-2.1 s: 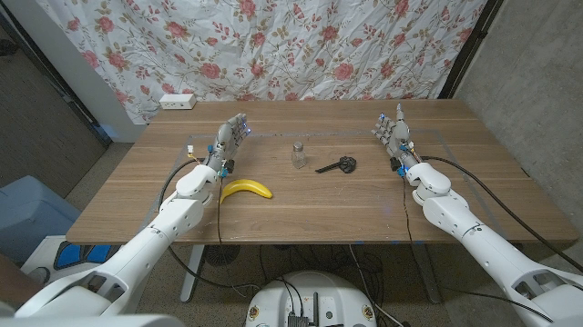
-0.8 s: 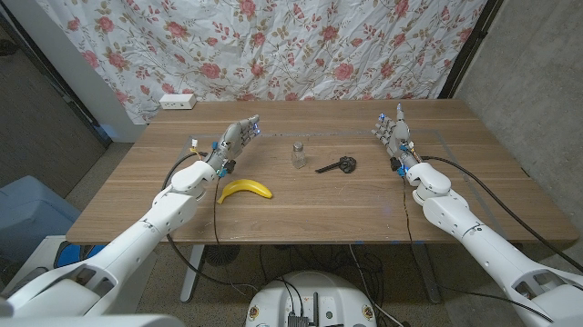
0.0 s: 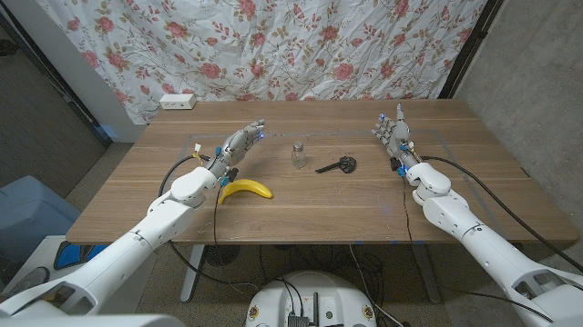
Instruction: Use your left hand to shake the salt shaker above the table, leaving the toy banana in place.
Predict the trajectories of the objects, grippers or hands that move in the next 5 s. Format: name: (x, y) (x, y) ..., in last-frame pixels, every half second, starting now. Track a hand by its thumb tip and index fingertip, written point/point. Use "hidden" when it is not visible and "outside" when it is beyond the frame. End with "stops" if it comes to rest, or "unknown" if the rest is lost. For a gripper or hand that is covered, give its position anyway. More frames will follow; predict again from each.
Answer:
left robot hand: (263, 121)/(262, 131) (267, 125)/(270, 134) (272, 129)/(278, 140) (276, 132)/(284, 146) (279, 134)/(289, 148) (282, 136)/(293, 150) (287, 138)/(297, 153) (289, 141)/(299, 156) (290, 143)/(301, 158) (294, 146)/(302, 160) (298, 147)/(302, 161)

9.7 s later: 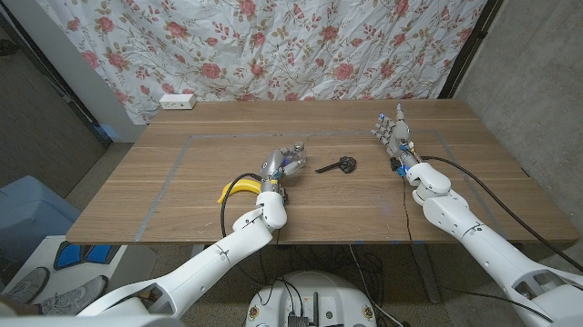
glass salt shaker: (300, 154) (298, 148) (293, 143) (291, 139) (290, 134) (288, 128) (288, 124) (289, 121) (292, 121) (296, 122) (299, 125)
left robot hand: (296, 152)/(305, 161) (296, 144)/(302, 155) (294, 137)/(297, 150) (292, 133)/(294, 146) (291, 129)/(292, 143) (289, 121)/(291, 137) (290, 116)/(290, 132) (291, 113)/(290, 129) (294, 111)/(291, 127) (298, 112)/(293, 127) (302, 115)/(296, 129)

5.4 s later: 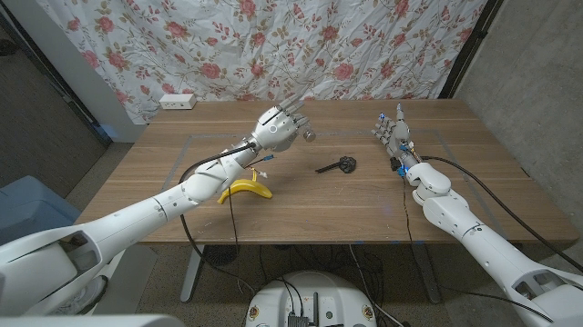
glass salt shaker: (302, 129) (302, 132) (302, 134) (300, 134) (296, 130) (292, 125) (292, 127) (294, 136) (295, 145) (296, 154) (293, 147)
left robot hand: (306, 119)/(298, 132) (309, 122)/(299, 134) (309, 125)/(298, 135) (307, 126)/(296, 135) (302, 122)/(291, 131) (298, 117)/(287, 127) (298, 119)/(287, 129) (300, 127)/(289, 137) (302, 137)/(290, 146) (303, 146)/(291, 155) (301, 139)/(289, 148)

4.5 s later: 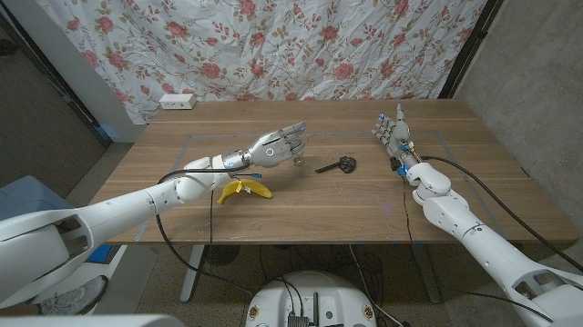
glass salt shaker: (296, 154) (293, 147) (291, 140) (288, 134) (286, 128) (288, 131) (293, 139) (297, 148) (300, 155) (299, 153) (295, 142)
left robot hand: (303, 146)/(291, 155) (301, 139)/(289, 148) (298, 132)/(286, 141) (296, 124)/(283, 134) (295, 119)/(282, 129) (297, 122)/(283, 132) (302, 130)/(288, 140) (306, 139)/(292, 149) (308, 146)/(295, 156) (307, 144)/(294, 154) (303, 132)/(290, 143)

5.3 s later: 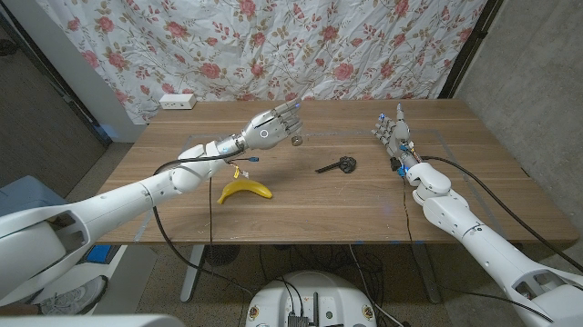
glass salt shaker: (292, 134) (289, 128) (289, 126) (288, 125) (286, 123) (282, 122) (278, 122) (275, 124) (274, 128) (274, 133) (277, 137)
left robot hand: (301, 124)/(288, 135) (296, 117)/(284, 130) (294, 115)/(284, 129) (293, 114)/(283, 128) (289, 112)/(281, 127) (283, 112)/(278, 128) (278, 113)/(277, 130) (274, 117)/(276, 133) (272, 123)/(275, 137) (271, 130)/(276, 142) (273, 135)/(280, 145)

